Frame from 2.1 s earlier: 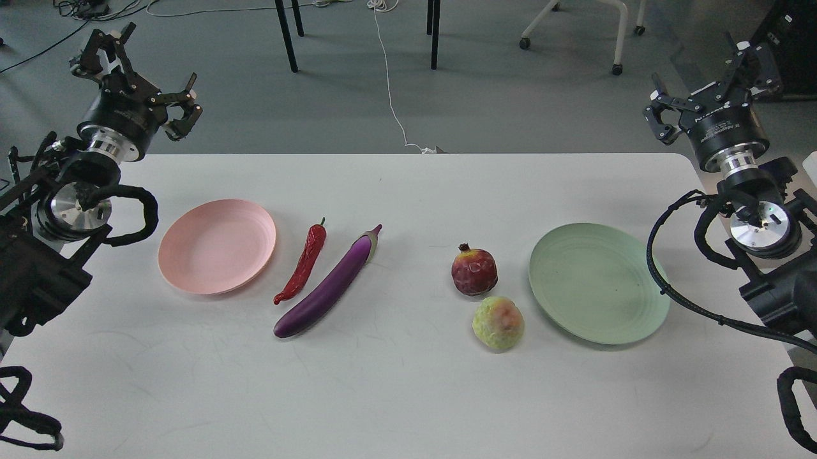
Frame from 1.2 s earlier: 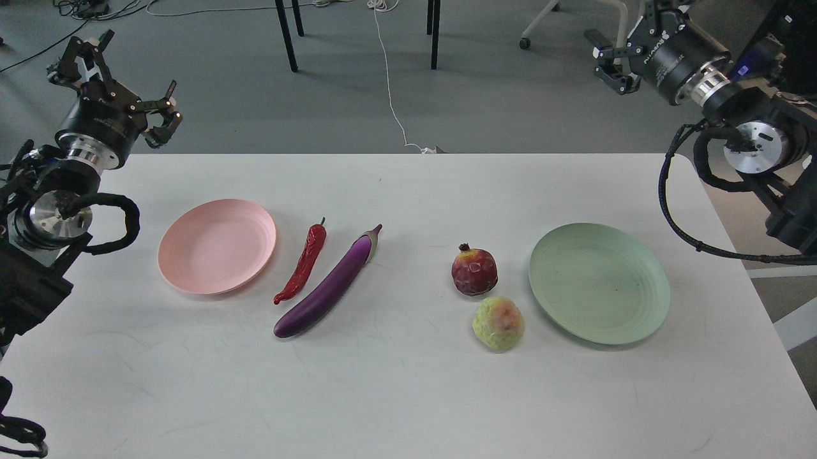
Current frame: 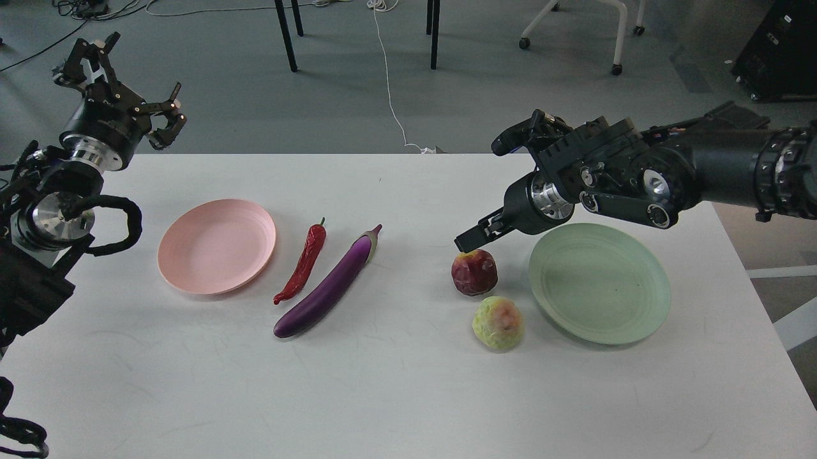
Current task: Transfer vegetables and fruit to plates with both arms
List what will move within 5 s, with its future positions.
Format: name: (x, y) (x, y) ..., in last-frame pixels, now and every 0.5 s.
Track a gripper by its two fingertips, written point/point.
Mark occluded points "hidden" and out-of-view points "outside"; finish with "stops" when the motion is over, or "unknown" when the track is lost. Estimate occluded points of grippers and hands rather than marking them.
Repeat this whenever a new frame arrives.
dark red pomegranate: (474, 272) (518, 258) (578, 240) (632, 246) (622, 256) (615, 251) hidden (615, 251) stops
yellow-green round fruit: (498, 323) (498, 323) (498, 323) (498, 323) (498, 323) (498, 323) (503, 313) (531, 264) (582, 271) (593, 289) (597, 296)
robot's left gripper: (112, 38)/(171, 82) (108, 40)/(167, 83) (106, 39)/(166, 83) (110, 41)/(169, 84) (108, 41)/(167, 84) (108, 39)/(167, 83) (108, 41)/(167, 85) (106, 41)/(165, 84) (109, 41)/(167, 85) (110, 42)/(168, 86) (158, 6)/(198, 65)
robot's right gripper: (458, 251)/(494, 231) (459, 277)/(483, 264) (497, 214)/(519, 204) (624, 252)/(651, 240) (606, 247)/(648, 230) (496, 285)/(531, 265) (486, 325)/(509, 308) (498, 265)/(517, 253) (583, 289)/(611, 276) (574, 288)/(613, 272) (551, 15)/(573, 49)

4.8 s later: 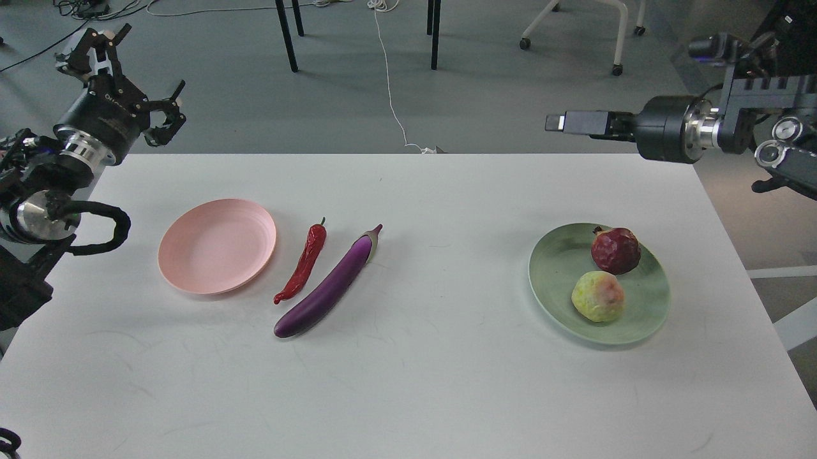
purple eggplant: (329, 284) (329, 284) (329, 284) (329, 284) (329, 284) (323, 278) (230, 244) (218, 244) stops
robot's left gripper: (132, 22)/(182, 75) (288, 50)/(278, 90) (404, 219)/(370, 193) (364, 280)/(339, 252) (354, 280)/(342, 269) (336, 272)/(333, 269) (246, 220)/(241, 218) (238, 229)/(212, 225) (276, 195)/(250, 189) (326, 261)/(303, 248) (314, 268)/(303, 262)
robot's right gripper: (545, 95)/(579, 108) outside/(614, 12) outside/(655, 16) (720, 80)/(657, 109) (718, 85)/(656, 115) (719, 83)/(657, 113) (718, 74)/(656, 104) (710, 73)/(648, 105) (692, 82)/(634, 115) stops

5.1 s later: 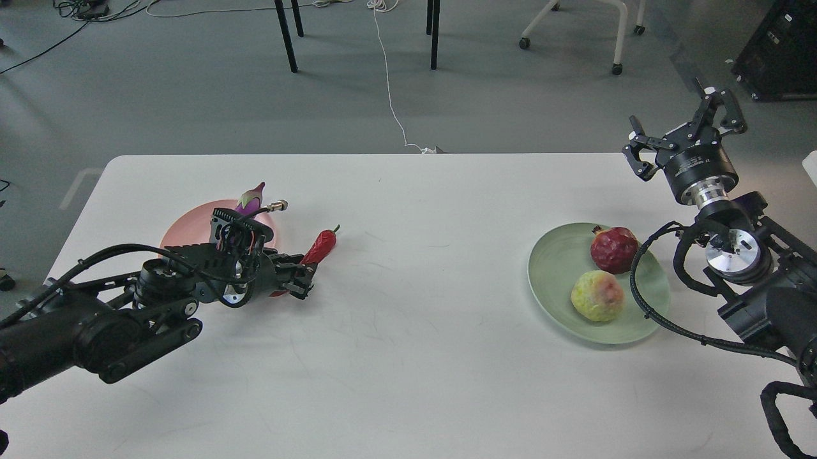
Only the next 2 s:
red chili pepper: (308, 263) (282, 217) (251, 227) (219, 236) (195, 244)
robot's left gripper: (310, 267)/(306, 265) (296, 221)/(292, 220) (202, 224)/(179, 220) (219, 211)/(183, 209) (206, 81)/(207, 125)
robot's right gripper: (695, 79)/(637, 113) (696, 79)/(637, 112) (694, 79)/(636, 112) (700, 77)/(641, 111) (725, 42)/(660, 78)

